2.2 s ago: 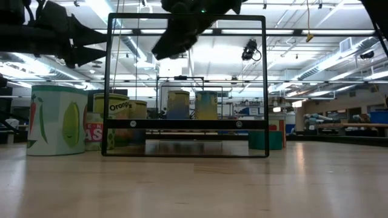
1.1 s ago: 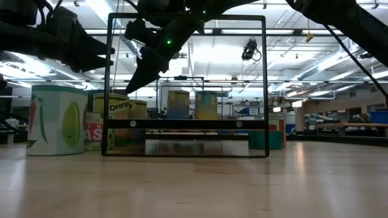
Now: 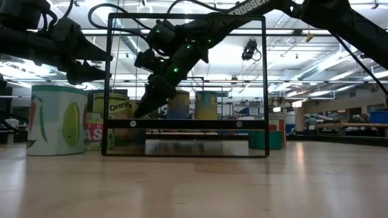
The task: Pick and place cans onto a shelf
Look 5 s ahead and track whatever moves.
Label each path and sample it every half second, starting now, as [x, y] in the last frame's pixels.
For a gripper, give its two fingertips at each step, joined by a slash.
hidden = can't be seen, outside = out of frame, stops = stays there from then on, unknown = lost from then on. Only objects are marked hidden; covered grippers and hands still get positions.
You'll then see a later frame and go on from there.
blue and yellow peaches can: [133, 122] [135, 107] [139, 90] [156, 96] [166, 97] [169, 100] [172, 103] stops
robot's left gripper: [111, 76]/[113, 60] [111, 77]/[112, 62] [111, 61]/[117, 50] [112, 51]/[117, 44] [112, 50]/[117, 44] [112, 50]/[117, 44] [112, 51]/[117, 44] [112, 51]/[117, 44] [112, 52]/[117, 44] [112, 55]/[117, 46] [115, 58]/[115, 46]
robot's right gripper: [135, 115]/[136, 111] [130, 105]/[133, 102] [138, 80]/[141, 80] [152, 86]/[157, 88] [163, 87]/[171, 88] [169, 90]/[182, 89] [167, 92]/[181, 94] [168, 98]/[183, 98] [170, 102]/[186, 101] [168, 78]/[182, 78] [148, 51]/[157, 57]

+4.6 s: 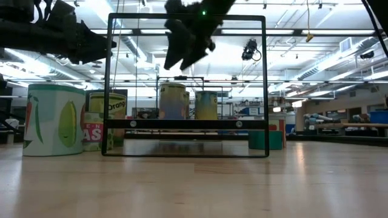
yellow-green oranges can: [107, 120] [107, 120] [107, 120] [107, 120] [108, 120] [110, 120] [112, 120] [115, 107] [142, 73] [189, 66] [209, 94]
robot's left gripper: [113, 55]/[117, 46] [115, 60]/[114, 47] [106, 74]/[98, 58] [92, 83]/[84, 71] [87, 111]/[81, 110] [108, 113]/[104, 109] [114, 119]/[110, 116] [114, 112]/[111, 108] [141, 66]/[140, 53] [191, 65]/[193, 53] [209, 95]/[216, 90]
robot's right gripper: [167, 69]/[181, 70] [148, 55]/[157, 60] [170, 45]/[175, 48] [175, 49]/[178, 52] [174, 47]/[177, 50] [174, 46]/[177, 49] [175, 46]/[176, 50] [181, 48]/[182, 50] [201, 23]/[201, 31] [227, 19]/[225, 28] [232, 10]/[231, 20]

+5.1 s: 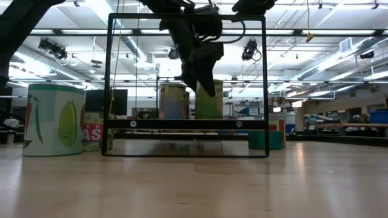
robot's left gripper: [206, 99]/[213, 95] [205, 99]/[211, 96] [203, 98]/[209, 99] [201, 91]/[207, 95] [192, 64]/[197, 62] [164, 58]/[164, 59] [161, 72]/[160, 88] [163, 78]/[165, 95] [133, 71]/[130, 65] [72, 73]/[58, 55] [79, 74]/[70, 66]
robot's right gripper: [232, 11]/[230, 20] [231, 11]/[230, 21] [231, 11]/[230, 21] [231, 10]/[230, 21] [234, 11]/[231, 22] [234, 24]/[228, 34] [230, 28]/[225, 37] [230, 28]/[225, 37] [234, 32]/[228, 42] stops

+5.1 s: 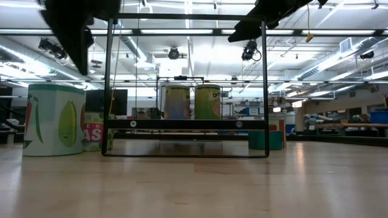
green peas can with pink label: [93, 131] [93, 131] [93, 131] [93, 131] [93, 131] [92, 131] [91, 131] [101, 117] [122, 105] [156, 99] [164, 107]
large white vegetable can with green rim: [55, 121] [55, 121] [55, 121] [55, 121] [50, 121] [44, 121] stops
robot's left gripper: [87, 75]/[83, 69] [105, 77]/[107, 69] [109, 88]/[111, 79] [102, 111]/[105, 101] [99, 121]/[102, 116] [97, 123]/[99, 119] [97, 122]/[98, 119] [101, 118]/[102, 115] [128, 88]/[127, 83] [159, 92]/[160, 87] [164, 101]/[166, 96]

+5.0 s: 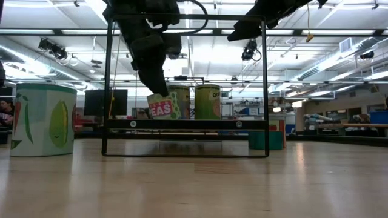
robot's left gripper: [164, 101]/[166, 96] [167, 100]/[167, 96] [167, 100]/[167, 96] [165, 101]/[164, 97] [165, 101]/[164, 97] [165, 101]/[164, 97] [161, 102]/[159, 97] [153, 99]/[148, 97] [142, 101]/[140, 102] [150, 92]/[154, 99] [150, 95]/[150, 100]
robot's right gripper: [234, 28]/[228, 39] [234, 29]/[228, 40] [235, 29]/[228, 40] [235, 30]/[229, 40] [235, 30]/[229, 40] [235, 30]/[229, 40] [235, 30]/[229, 40] [235, 30]/[229, 41] [236, 31]/[229, 41] [236, 30]/[229, 41] [235, 38]/[229, 48]

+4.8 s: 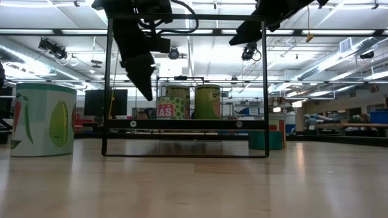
red tomato can: [272, 133] [272, 133] [272, 133] [271, 133] [270, 133] [269, 133] [269, 133] [269, 133] [261, 108] [239, 96] [223, 102]
robot's left gripper: [148, 92]/[152, 100] [157, 90]/[160, 96] [150, 90]/[152, 98] [145, 89]/[145, 97] [147, 67]/[146, 70] [139, 68]/[136, 71] [135, 69]/[130, 69] [135, 68]/[129, 70] [131, 52]/[125, 52] [116, 58]/[117, 52] [113, 57]/[114, 47]
robot's right gripper: [236, 32]/[230, 43] [234, 44]/[227, 54] [239, 50]/[232, 59] [259, 95]/[258, 97] [263, 124]/[261, 121] [260, 112]/[259, 111] [259, 125]/[256, 121] [264, 132]/[261, 129] [255, 104]/[254, 106] [233, 89]/[232, 94] [211, 95]/[214, 96]

